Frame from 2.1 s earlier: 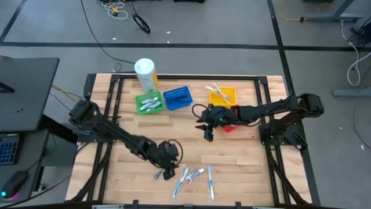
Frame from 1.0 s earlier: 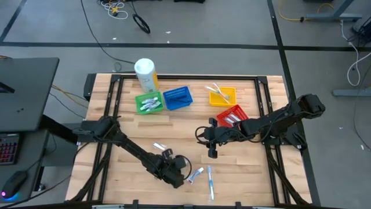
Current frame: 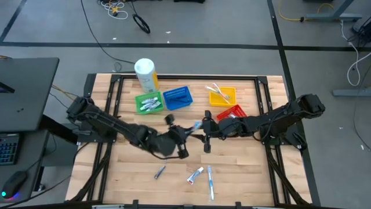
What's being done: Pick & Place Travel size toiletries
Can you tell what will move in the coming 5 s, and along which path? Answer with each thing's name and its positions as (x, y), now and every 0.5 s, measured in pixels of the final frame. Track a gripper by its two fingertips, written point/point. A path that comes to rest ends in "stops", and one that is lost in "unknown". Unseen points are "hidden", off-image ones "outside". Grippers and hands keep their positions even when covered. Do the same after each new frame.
wrapped blue toothbrush: (191, 130) (197, 117) (194, 97) (194, 90) (190, 94) (191, 98) (191, 98) (197, 95) (222, 85) (223, 89) (221, 90)
robot's left gripper: (191, 128)/(192, 129) (201, 116)/(201, 117) (193, 96)/(193, 97) (195, 89)/(195, 90) (193, 94)/(193, 95) (194, 95)/(194, 97) (194, 95)/(194, 97) (194, 95)/(194, 97) (190, 90)/(192, 96) stops
robot's right gripper: (189, 135)/(190, 129) (189, 125)/(190, 119) (195, 109)/(197, 104) (211, 103)/(213, 98) (202, 100)/(203, 95) (190, 103)/(190, 98) (188, 100)/(188, 96) (189, 97)/(189, 96) (218, 85)/(219, 84) (224, 90)/(224, 90) (218, 94)/(221, 90)

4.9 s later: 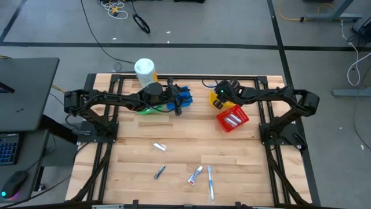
robot's left gripper: (190, 90)/(192, 96) (190, 90)/(192, 96) (190, 90)/(192, 96) (190, 90)/(192, 96) (190, 90)/(192, 96) (189, 99)/(190, 105) (178, 122)/(177, 126) (171, 137)/(171, 141) (170, 143)/(169, 147) stops
robot's right gripper: (219, 94)/(222, 90) (219, 92)/(223, 88) (215, 88)/(219, 83) (209, 89)/(212, 84) (205, 94)/(208, 89) (201, 118)/(202, 112) (203, 137)/(203, 132) (205, 155)/(205, 149) (202, 172)/(201, 166) (200, 173)/(198, 167) (201, 176)/(199, 170)

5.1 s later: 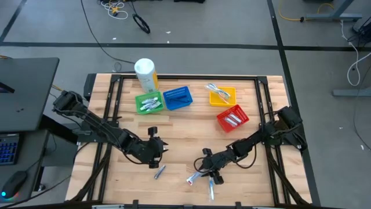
small toothpaste tube: (195, 176) (194, 175) (190, 167) (185, 158) (181, 152) (177, 147) (177, 146) (165, 124) (152, 105) (150, 103) (150, 103)
robot's left gripper: (168, 145)/(168, 149) (168, 144)/(168, 149) (168, 145)/(168, 150) (169, 144)/(168, 149) (171, 142)/(170, 149) (171, 142)/(171, 145) (171, 142)/(171, 142) (160, 124)/(160, 124) (144, 104)/(144, 104) (146, 106)/(147, 107) (142, 106)/(145, 109)
robot's right gripper: (201, 176)/(199, 170) (202, 175)/(201, 171) (199, 170)/(199, 168) (190, 152)/(190, 150) (187, 148)/(187, 147) (185, 148)/(185, 147) (185, 147)/(185, 144) (187, 134)/(188, 129) (188, 131)/(189, 125) (188, 131)/(189, 125) (184, 128)/(186, 123)

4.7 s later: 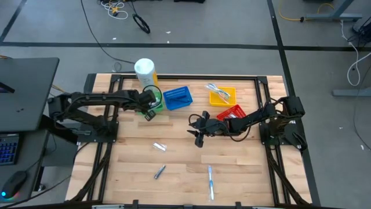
wrapped silver nail clipper: (159, 147) (159, 147) (159, 147) (159, 147) (159, 147) hidden hidden hidden hidden (184, 137) (186, 136)
robot's left gripper: (147, 105)/(148, 107) (139, 100)/(142, 104) (149, 96)/(151, 100) (164, 112)/(164, 116) (165, 119)/(164, 124) (161, 135)/(161, 140) (157, 143)/(155, 149) (156, 143)/(155, 148) (175, 140)/(175, 143) (181, 135)/(181, 138) (185, 135)/(185, 138)
robot's right gripper: (187, 131)/(189, 125) (184, 128)/(185, 123) (184, 128)/(186, 123) (184, 128)/(186, 123) (184, 129)/(186, 123) (184, 129)/(185, 123) (184, 134)/(186, 126) (185, 134)/(186, 126) (186, 140)/(186, 131) stops

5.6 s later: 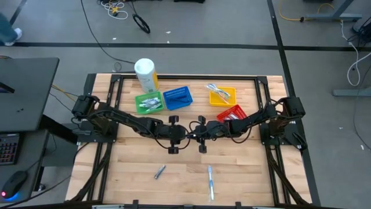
wrapped silver nail clipper: (187, 135) hidden hidden hidden hidden hidden (230, 121) stops
wrapped blue and white toothbrush: (211, 183) (211, 183) (211, 183) (211, 183) (211, 183) (211, 183) (211, 183) (210, 182) (207, 171) (212, 126) (217, 90)
robot's left gripper: (185, 133)/(185, 138) (185, 129)/(185, 136) (185, 123)/(185, 129) (184, 118)/(185, 124) (185, 124)/(186, 131) (184, 131)/(184, 137) (184, 136)/(185, 142) (184, 141)/(185, 147) (183, 142)/(184, 148) (168, 123)/(170, 129) (163, 110)/(166, 116)
robot's right gripper: (187, 137)/(187, 135) (202, 124)/(203, 122) (227, 115)/(228, 113) (229, 120)/(232, 117) (214, 117)/(217, 111) (205, 141)/(204, 135) (208, 184)/(204, 177) (211, 182)/(207, 176) (206, 178)/(206, 176) (214, 117)/(214, 116) (217, 90)/(217, 90)

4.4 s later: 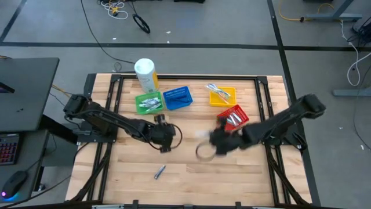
wrapped blue and white toothbrush: (211, 135) (217, 89) (218, 92) (219, 94) (219, 96) stops
silver nail clipper: (159, 172) (159, 172) (159, 172) (159, 172) (159, 172) (160, 172) (160, 172) (160, 172) (166, 163) (183, 145) (189, 139)
robot's left gripper: (172, 131)/(173, 138) (163, 112)/(165, 118) (162, 104)/(165, 110) (164, 104)/(167, 109) (170, 125)/(172, 131) (162, 159)/(164, 165) (156, 171)/(158, 177) (155, 173)/(157, 177) (160, 168)/(161, 171) (181, 144)/(182, 147) (184, 140)/(185, 143)
robot's right gripper: (208, 136)/(208, 135) (217, 90)/(218, 90) (220, 92)/(221, 91) (215, 95)/(218, 90) (203, 102)/(205, 96) (200, 126)/(199, 120) (200, 135)/(199, 128) (200, 135)/(199, 128) (200, 141)/(199, 134) (195, 148)/(193, 141) (193, 143)/(193, 137)

